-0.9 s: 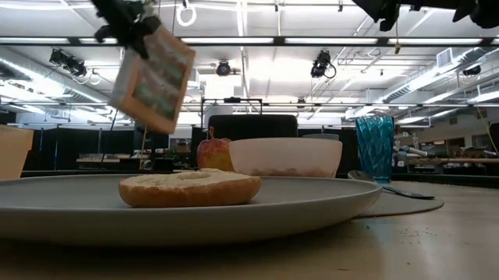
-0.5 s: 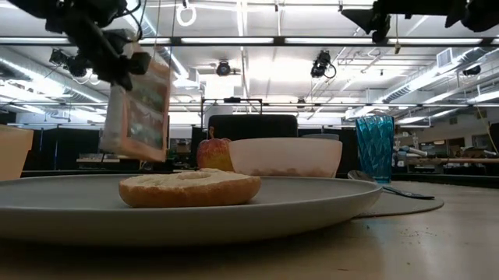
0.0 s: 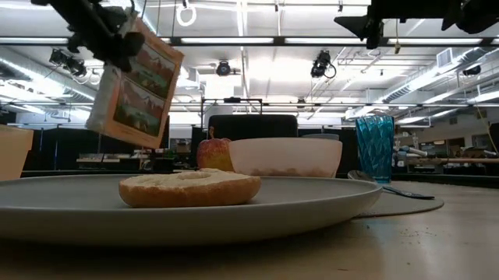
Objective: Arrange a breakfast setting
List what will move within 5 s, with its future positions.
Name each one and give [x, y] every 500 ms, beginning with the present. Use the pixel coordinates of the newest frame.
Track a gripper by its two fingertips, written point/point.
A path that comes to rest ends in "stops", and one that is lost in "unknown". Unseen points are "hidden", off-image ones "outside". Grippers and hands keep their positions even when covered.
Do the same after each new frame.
orange cereal box: [135, 84] [116, 114] [113, 113] [110, 113] stops
robot's left gripper: [131, 72]/[131, 72] [117, 99]/[118, 99] [101, 88]/[114, 88] [105, 54]/[122, 52] [130, 19]/[141, 9] outside outside outside [133, 53]/[128, 51] [123, 65]/[119, 63] [124, 67]/[120, 66]
robot's right gripper: outside/[334, 18] outside/[330, 26] outside/[328, 25] outside/[328, 25] outside outside outside outside [377, 13]/[373, 19] [388, 21]/[384, 27] [387, 59]/[383, 64]

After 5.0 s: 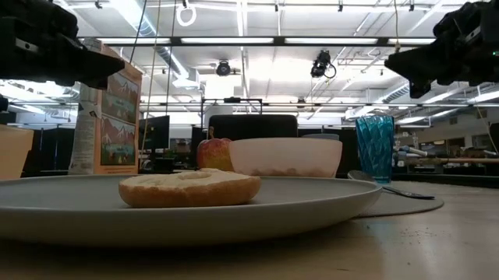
robot's left gripper: [124, 67]/[120, 66] [125, 80]/[122, 78] [127, 71]/[123, 68] stops
robot's right gripper: [387, 59]/[383, 64] [388, 75]/[384, 78] stops

